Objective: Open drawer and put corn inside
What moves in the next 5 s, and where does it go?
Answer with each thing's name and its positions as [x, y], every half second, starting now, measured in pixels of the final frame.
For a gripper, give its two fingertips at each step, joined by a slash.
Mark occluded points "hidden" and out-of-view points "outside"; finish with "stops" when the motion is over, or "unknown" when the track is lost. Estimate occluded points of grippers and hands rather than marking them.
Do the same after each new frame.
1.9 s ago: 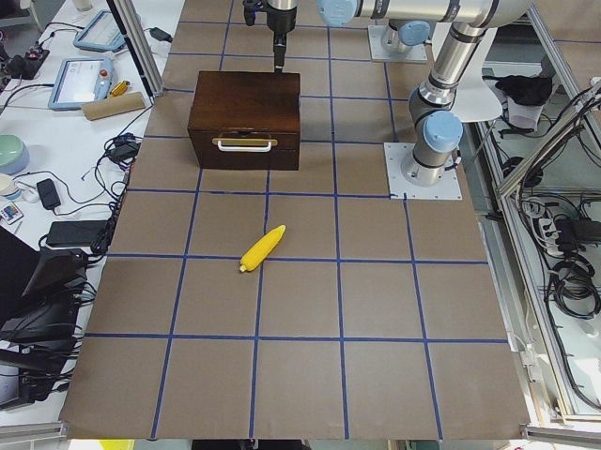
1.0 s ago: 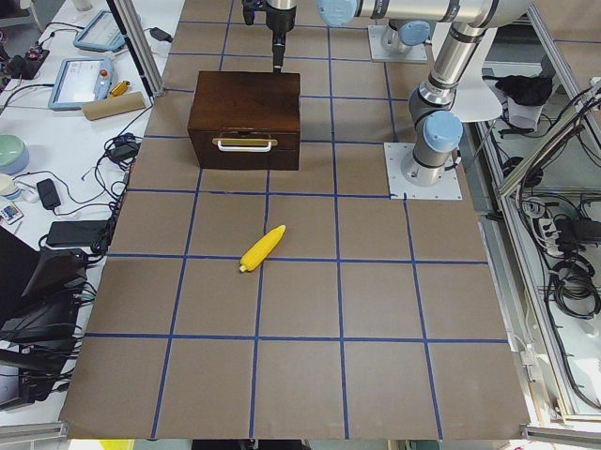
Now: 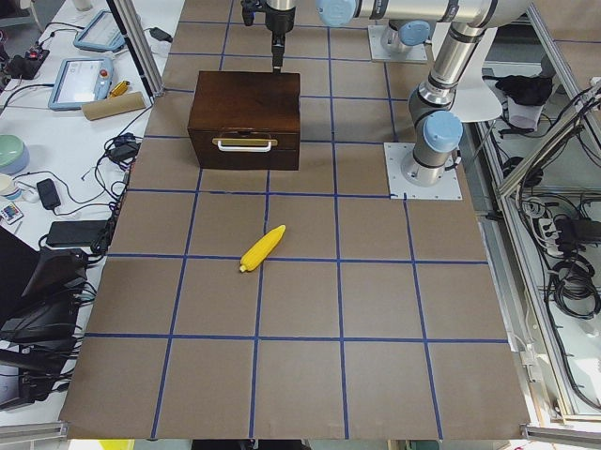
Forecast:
robot's left gripper: [276, 75]/[277, 56] [271, 92]/[271, 72] [270, 137]/[268, 114] [258, 176]/[257, 151] [247, 189]/[246, 163] [239, 176]/[239, 150] [239, 170]/[242, 143] [241, 172]/[244, 146] [243, 175]/[245, 149] [242, 178]/[244, 152] [242, 181]/[245, 155]

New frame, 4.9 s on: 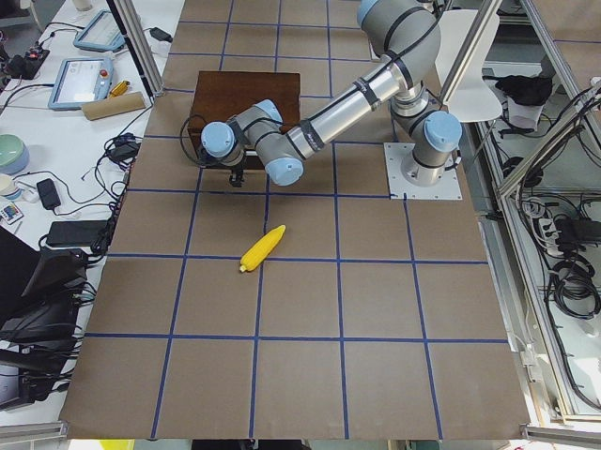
wooden drawer with white handle: [245, 131] [245, 134] [244, 139] [244, 144] [244, 148] [244, 152] [244, 155] stops
robot's left gripper: [242, 179]/[244, 154] [243, 185]/[246, 159] [244, 192]/[246, 166] [246, 196]/[247, 170] [245, 202]/[247, 175] [246, 205]/[247, 179] [247, 210]/[248, 183] [247, 211]/[247, 184] [245, 205]/[245, 178] [248, 187]/[249, 160] [258, 193]/[259, 166]

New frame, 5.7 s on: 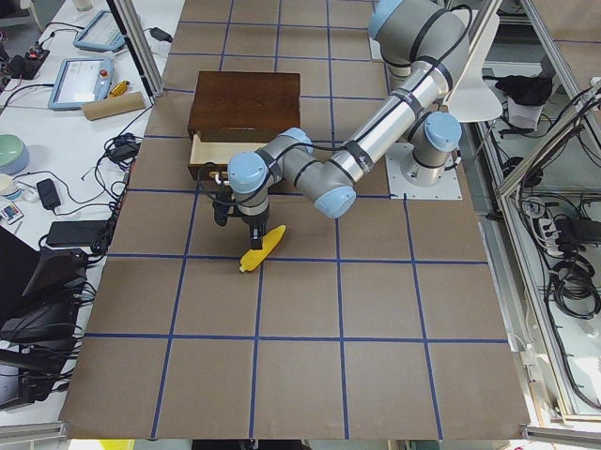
yellow corn cob: [263, 248] [263, 250] [262, 252] [262, 255] [263, 257] [263, 256] [263, 256] [262, 254] [262, 252] [263, 241] [270, 213]
robot's left gripper: [259, 244]/[259, 217] [258, 260]/[258, 234] [260, 268]/[260, 242] [259, 272]/[259, 247] [259, 274]/[259, 248] [258, 271]/[258, 253] [258, 265]/[258, 258] [258, 263]/[258, 260] [258, 262]/[258, 261] [255, 251]/[255, 250] [262, 223]/[262, 222]

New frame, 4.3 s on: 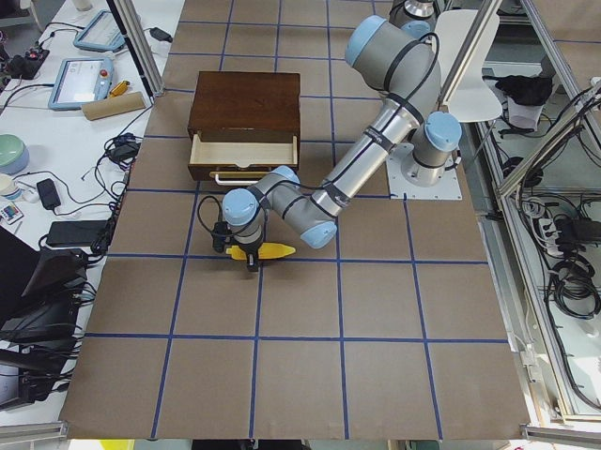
yellow corn cob: [261, 251] [267, 223] [268, 194] [258, 162] [249, 134] [250, 136] [247, 158] stops
robot's left gripper: [256, 258]/[256, 257] [259, 234]/[259, 233] [264, 208]/[264, 206] [249, 170]/[249, 169] [243, 145]/[244, 144] [243, 151]/[245, 139] [242, 153]/[245, 130] [246, 142]/[248, 119] [267, 108]/[268, 86] [277, 83]/[280, 62] [283, 69]/[286, 50]

